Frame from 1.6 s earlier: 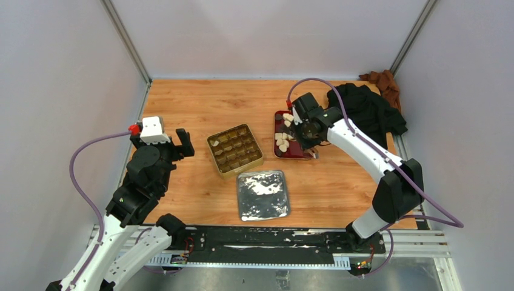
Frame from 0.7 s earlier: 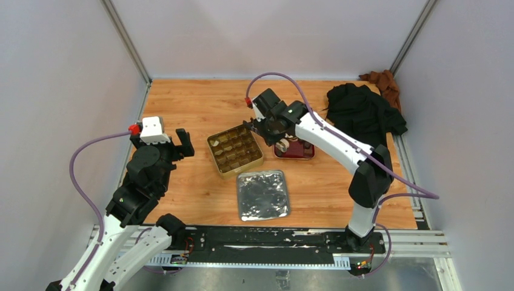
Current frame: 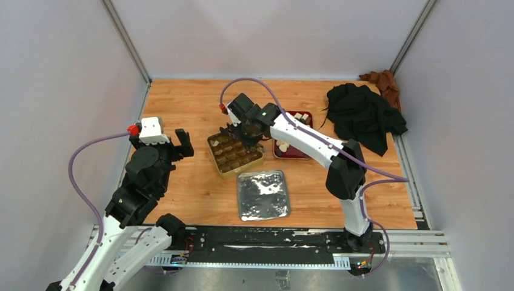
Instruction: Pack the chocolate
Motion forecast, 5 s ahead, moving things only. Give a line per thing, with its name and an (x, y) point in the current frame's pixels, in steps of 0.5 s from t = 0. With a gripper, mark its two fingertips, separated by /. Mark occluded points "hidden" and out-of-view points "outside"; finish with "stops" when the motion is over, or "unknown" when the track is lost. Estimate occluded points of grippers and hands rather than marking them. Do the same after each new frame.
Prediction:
metal tongs: (243, 140) (241, 141) (240, 142) (240, 143) (241, 142) (248, 142) (273, 147) (295, 153) (300, 157) stops
robot's right gripper: (246, 147)/(249, 144) (243, 151)/(246, 148) (244, 150)/(247, 147) (243, 150)/(247, 146) (242, 150)/(247, 146) (250, 149)/(255, 145) (277, 153)/(282, 149) (297, 159)/(302, 156) (300, 165)/(305, 162) stops

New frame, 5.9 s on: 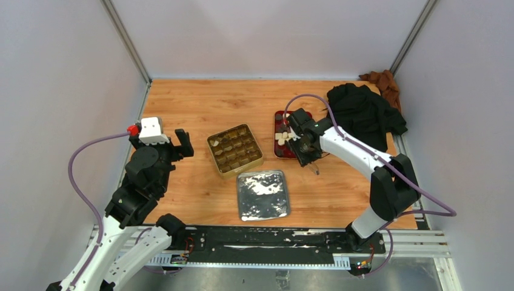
metal tongs: (304, 158) (304, 158) (303, 158) (303, 158) (303, 155) (293, 144) (271, 139) (259, 138) (252, 140) stops
white chocolate piece: hidden hidden hidden hidden (288, 137) (278, 126) (254, 124) (240, 125) (234, 128) (232, 131) (233, 133)
robot's right gripper: (303, 165)/(309, 162) (303, 165)/(310, 162) (302, 167)/(309, 164) (303, 166)/(307, 164) (304, 162)/(308, 160) (293, 150)/(297, 148) (273, 146)/(276, 144) (260, 145)/(263, 143) (254, 148)/(257, 146) (252, 150)/(255, 147) (251, 150)/(256, 147)

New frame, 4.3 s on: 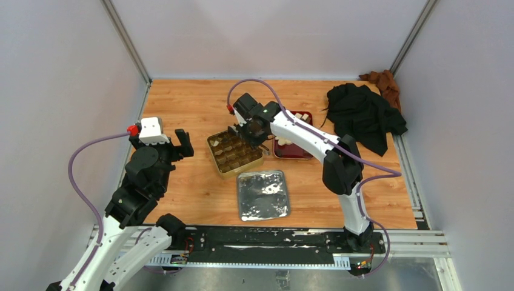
metal tongs: (250, 141) (250, 142) (251, 143) (251, 141) (264, 145) (281, 151) (298, 156) (299, 158) (295, 154) stops
robot's right gripper: (252, 148)/(255, 146) (251, 150)/(256, 147) (251, 150)/(256, 146) (251, 150)/(256, 146) (263, 150)/(268, 146) (286, 159)/(292, 155) (299, 163)/(305, 160) (300, 165)/(306, 162) (296, 163)/(302, 159) stops

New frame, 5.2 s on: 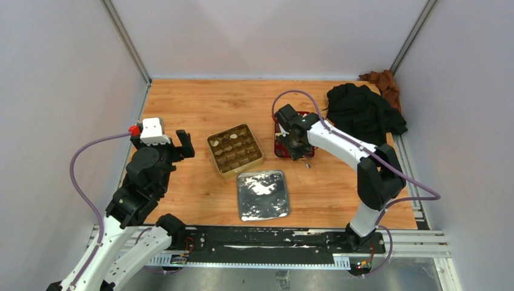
metal tongs: (295, 150) (295, 150) (286, 140) (272, 139) (262, 139) (259, 140) (260, 141) (261, 140) (272, 143) (287, 149) (307, 154)
white chocolate piece: hidden (279, 134) (269, 125) (255, 125) (244, 126) (243, 130) stops
robot's right gripper: (296, 159)/(301, 156) (297, 156)/(301, 154) (288, 147)/(292, 145) (272, 146)/(276, 143) (263, 147)/(266, 144) (260, 149)/(265, 145) (260, 149)/(265, 145) (261, 148)/(266, 144) (272, 150)/(278, 146) (291, 156)/(297, 152) (308, 162)/(315, 158)

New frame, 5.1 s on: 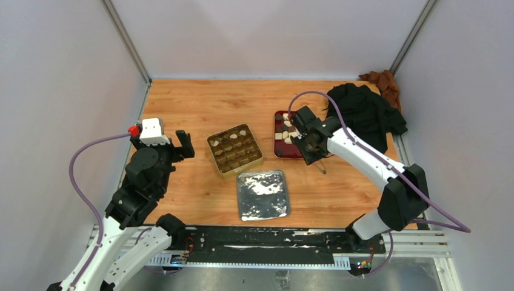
metal tongs: (310, 155) (313, 156) (316, 156) (317, 156) (316, 157) (316, 158) (316, 158) (317, 157) (316, 153) (307, 146) (288, 145)
dark chocolate piece: hidden hidden hidden hidden hidden hidden hidden hidden (300, 136) (290, 128) (270, 128)
robot's right gripper: (310, 162)/(316, 159) (317, 164)/(323, 161) (316, 164)/(323, 162) (318, 164)/(325, 161) (317, 165)/(324, 162) (317, 167)/(324, 164) (317, 165)/(323, 163) (318, 164)/(323, 163) (318, 159)/(323, 158) (309, 153)/(313, 151) (291, 152)/(295, 150)

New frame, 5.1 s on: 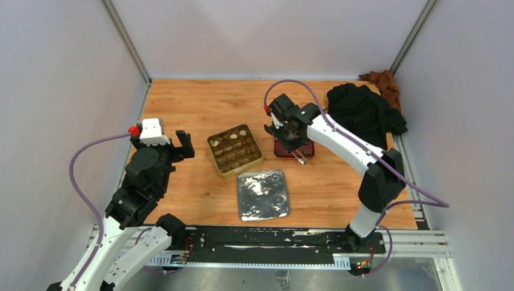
metal tongs: (285, 145) (272, 147) (266, 148) (264, 149) (263, 150) (276, 151) (292, 153) (307, 155) (313, 157) stops
dark chocolate piece: (267, 128) (252, 133) (246, 135) (245, 138) stops
robot's right gripper: (288, 152)/(292, 150) (275, 154)/(279, 151) (267, 155)/(271, 152) (266, 157)/(271, 153) (266, 157)/(271, 153) (272, 156)/(278, 152) (293, 158)/(299, 154) (309, 163)/(315, 160) (315, 163)/(321, 160) stops

